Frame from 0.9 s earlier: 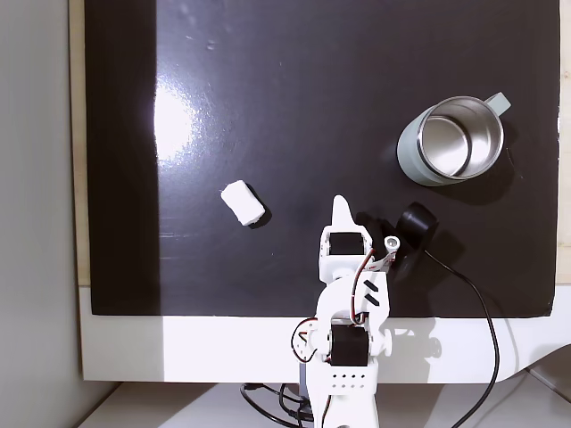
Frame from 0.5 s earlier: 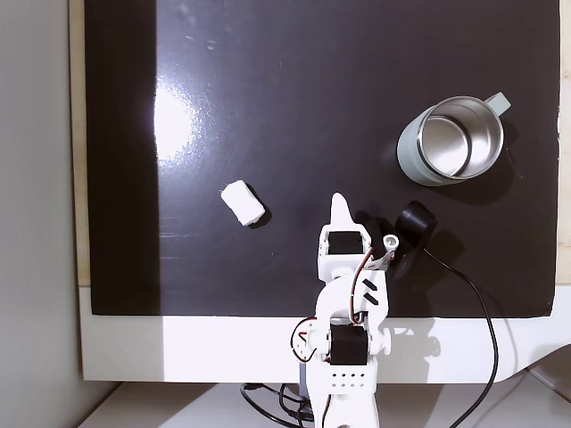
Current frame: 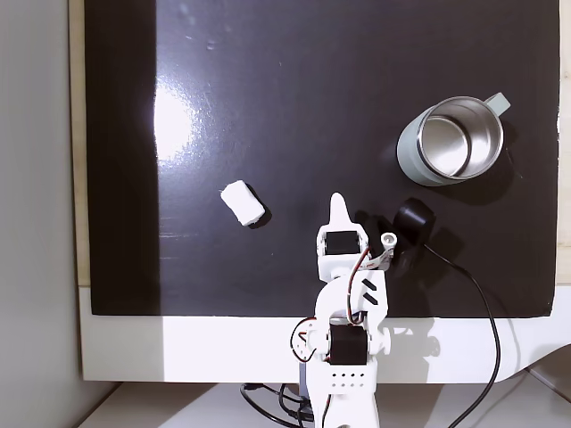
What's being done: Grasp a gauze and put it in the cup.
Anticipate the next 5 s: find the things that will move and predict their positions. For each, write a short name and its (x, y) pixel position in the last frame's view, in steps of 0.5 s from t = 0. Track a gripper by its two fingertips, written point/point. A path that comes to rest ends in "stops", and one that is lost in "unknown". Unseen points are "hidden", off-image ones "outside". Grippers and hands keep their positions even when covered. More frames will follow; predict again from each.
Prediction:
gripper: (340, 196)/(340, 196) (320, 172)/(320, 172) (289, 184)/(262, 176) (281, 210)/(246, 215) (268, 181)/(234, 189) (251, 193)/(220, 202) (250, 196)/(229, 202) (246, 197)/(240, 198) (280, 154)/(272, 153) (411, 112)/(405, 105) (484, 124)/(481, 117)

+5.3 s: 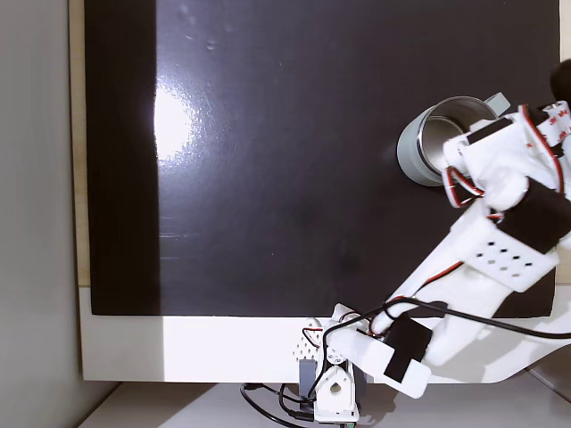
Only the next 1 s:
gripper: (487, 145)/(484, 138) (488, 157)/(483, 146) (481, 162)/(459, 122)

